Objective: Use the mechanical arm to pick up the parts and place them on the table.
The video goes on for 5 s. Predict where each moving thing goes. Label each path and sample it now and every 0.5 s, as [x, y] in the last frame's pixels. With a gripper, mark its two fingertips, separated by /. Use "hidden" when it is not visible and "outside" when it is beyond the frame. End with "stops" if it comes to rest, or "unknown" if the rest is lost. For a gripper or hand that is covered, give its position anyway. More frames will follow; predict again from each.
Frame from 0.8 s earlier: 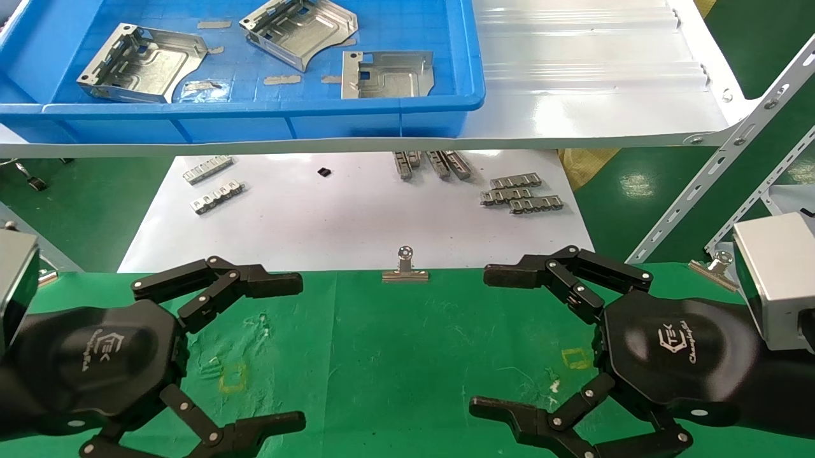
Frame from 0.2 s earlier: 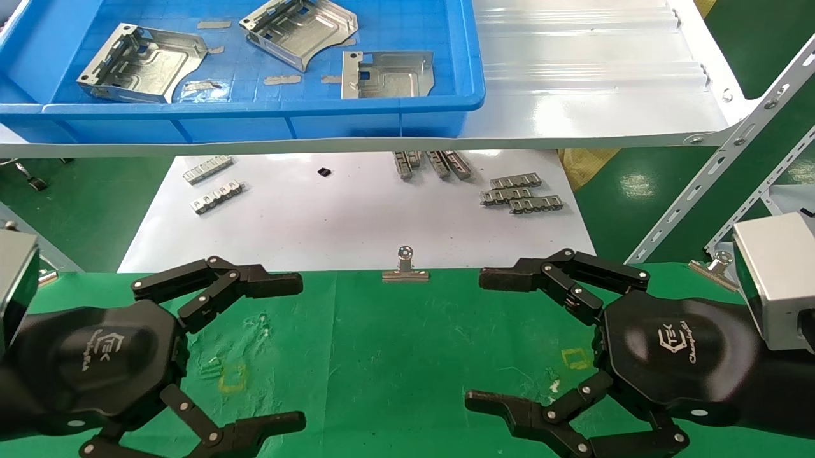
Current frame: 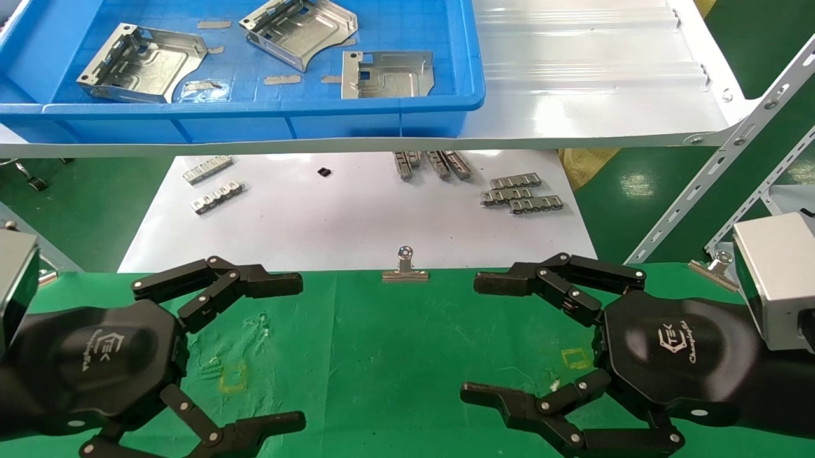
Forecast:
silver sheet-metal bracket: [299, 29] [299, 29] [299, 29] [299, 29] [299, 29] [298, 29] [297, 28] [293, 25] [340, 25] [327, 80] [294, 178]
robot's left gripper: [288, 415]/[287, 301] [288, 415]/[287, 301] [301, 310]/[289, 213] [342, 14]/outside outside [290, 7]/outside [289, 22]/[258, 5] [280, 13]/[268, 7] outside [312, 46]/[309, 37] [276, 228]/[276, 218]
robot's right gripper: [469, 397]/[477, 284] [458, 368]/[464, 303] [455, 343]/[456, 325] [455, 337]/[455, 330] [455, 337]/[455, 330] [455, 345]/[457, 323] [459, 373]/[465, 300] [470, 399]/[478, 283] [476, 409]/[483, 277] stops

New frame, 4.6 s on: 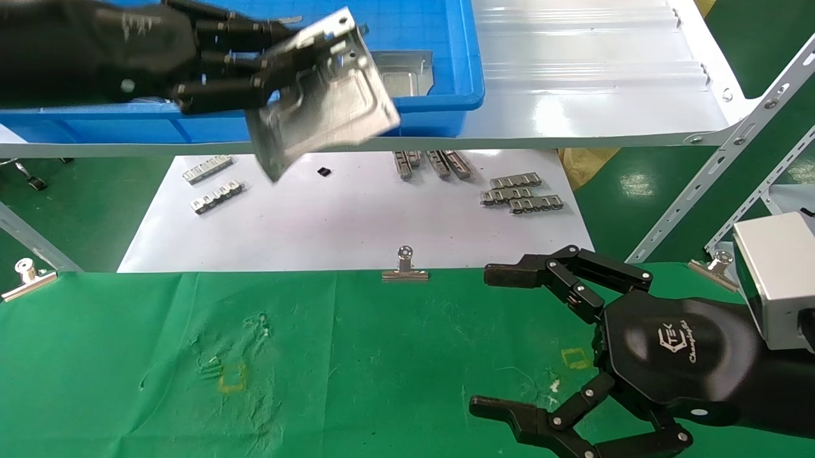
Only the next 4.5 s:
silver sheet-metal bracket: [321, 94] [287, 199] [254, 304] [229, 385] [240, 373] [244, 368] stops
robot's left gripper: [305, 70]/[302, 61] [267, 265]/[267, 255] [238, 362]/[239, 354] [236, 347]/[236, 340] [242, 343]/[243, 331] [238, 341]/[236, 311] [236, 345]/[229, 296] [261, 342]/[250, 284] [279, 341]/[269, 275] [288, 356]/[280, 275]

